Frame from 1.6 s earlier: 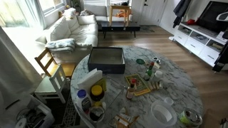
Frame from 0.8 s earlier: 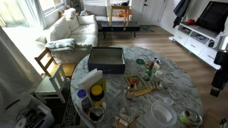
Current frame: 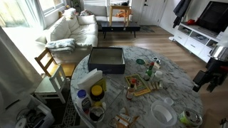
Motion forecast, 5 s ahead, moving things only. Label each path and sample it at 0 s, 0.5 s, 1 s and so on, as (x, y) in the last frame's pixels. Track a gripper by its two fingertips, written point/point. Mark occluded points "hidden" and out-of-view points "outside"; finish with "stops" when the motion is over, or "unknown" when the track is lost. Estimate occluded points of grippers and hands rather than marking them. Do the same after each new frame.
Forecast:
clear tub with green label: (191, 118) (191, 118) (191, 118) (191, 118) (190, 118) (189, 116) (186, 112) stops
gripper: (208, 91)/(195, 91) (208, 95)/(195, 95) (205, 107)/(192, 108) (196, 112)/(190, 112) (194, 115)/(188, 115) (190, 114)/(186, 114) (186, 110)/(183, 110) (185, 110)/(183, 110) (188, 109)/(186, 109) (190, 104)/(188, 105) (182, 98)/(180, 98)

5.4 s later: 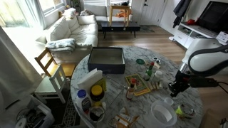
large translucent plastic container: (163, 113) (163, 113) (163, 113) (163, 113) (163, 113) (163, 113) (157, 111) (155, 104) (156, 98) (158, 98) (162, 98)
gripper: (174, 96)/(172, 96) (171, 100)/(169, 100) (170, 98)/(165, 98) (173, 96)/(163, 96) (175, 103)/(167, 105) (168, 105)/(162, 110) (161, 100)/(159, 102) (158, 94)/(158, 95) (159, 89)/(159, 90) (159, 93)/(159, 93) (166, 88)/(166, 89)

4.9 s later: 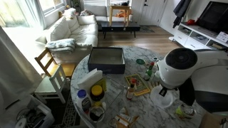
large translucent plastic container: (162, 97) (164, 104) (161, 112) (162, 116) (165, 116) (167, 114) (166, 114) (166, 114) (166, 114) (166, 114) (168, 113)
gripper: (165, 88)/(165, 89) (166, 93)/(166, 94) (164, 98)/(162, 104) (166, 97)/(162, 112) (169, 100)/(162, 114) (170, 105)/(160, 117) (172, 100)/(162, 110) (174, 96)/(160, 101) (179, 97)/(162, 96) (181, 105)/(164, 99) (182, 111)/(165, 103)

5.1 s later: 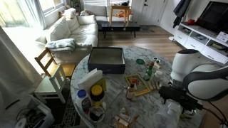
large translucent plastic container: (169, 113) (167, 115) (164, 116) (160, 116) (159, 116) (157, 116) (154, 116) (154, 114) (155, 111) (155, 111) (163, 109)
gripper: (182, 112)/(165, 104) (179, 113)/(164, 105) (177, 114)/(163, 106) (176, 110)/(163, 104) (179, 108)/(165, 103) (174, 110)/(161, 104) (170, 108)/(155, 101) (168, 106)/(154, 99) (168, 108)/(155, 99) (168, 108)/(155, 100) (176, 104)/(161, 97)

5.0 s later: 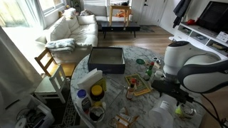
large translucent plastic container: (163, 109) (168, 112) (169, 110) (166, 105) hidden hidden hidden hidden hidden hidden hidden
gripper: (176, 104)/(161, 97) (180, 103)/(164, 96) (184, 96)/(167, 88) (180, 97)/(164, 89) (175, 94)/(160, 86) (173, 92)/(157, 84) (172, 94)/(156, 87) (169, 98)/(153, 93) (167, 100)/(151, 97) (169, 105)/(152, 105) (180, 113)/(161, 114)

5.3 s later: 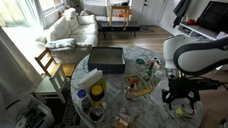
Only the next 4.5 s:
gripper: (191, 108)/(171, 109) (205, 100)/(184, 97) (207, 99)/(186, 96) (203, 95)/(184, 90) (198, 100)/(181, 93) (190, 100)/(177, 92) (186, 100)/(174, 92) (183, 100)/(173, 93) (179, 100)/(173, 95) (176, 98)/(175, 97)

